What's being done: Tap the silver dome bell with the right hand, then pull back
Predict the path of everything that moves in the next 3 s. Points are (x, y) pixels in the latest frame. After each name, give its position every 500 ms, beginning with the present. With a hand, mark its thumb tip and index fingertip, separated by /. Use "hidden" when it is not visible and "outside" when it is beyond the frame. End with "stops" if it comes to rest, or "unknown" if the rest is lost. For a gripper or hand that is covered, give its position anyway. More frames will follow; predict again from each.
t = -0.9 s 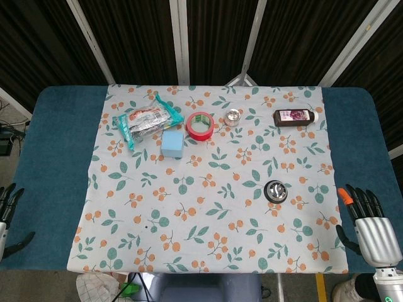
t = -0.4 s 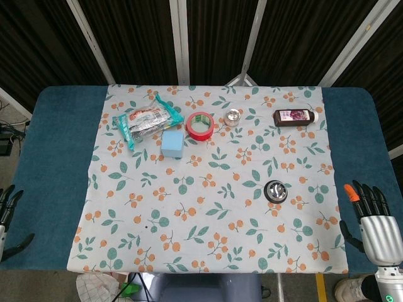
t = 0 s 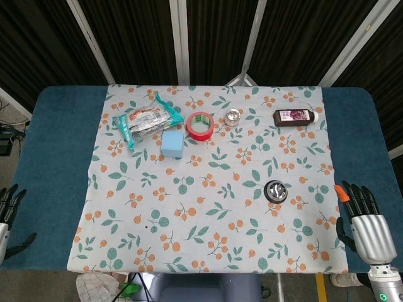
left robot hand: (35, 233)/(25, 190) (38, 232)/(28, 189) (37, 232)/(27, 188) (38, 231)/(30, 187) (41, 230)/(32, 187) (41, 231)/(33, 187) (39, 232)/(30, 188)
right robot hand: (340, 218)/(336, 186) (310, 209)/(296, 179) (286, 194)/(273, 169) (278, 190)/(266, 167) (276, 190)/(264, 168) (279, 185)/(265, 160) (313, 204)/(300, 175)

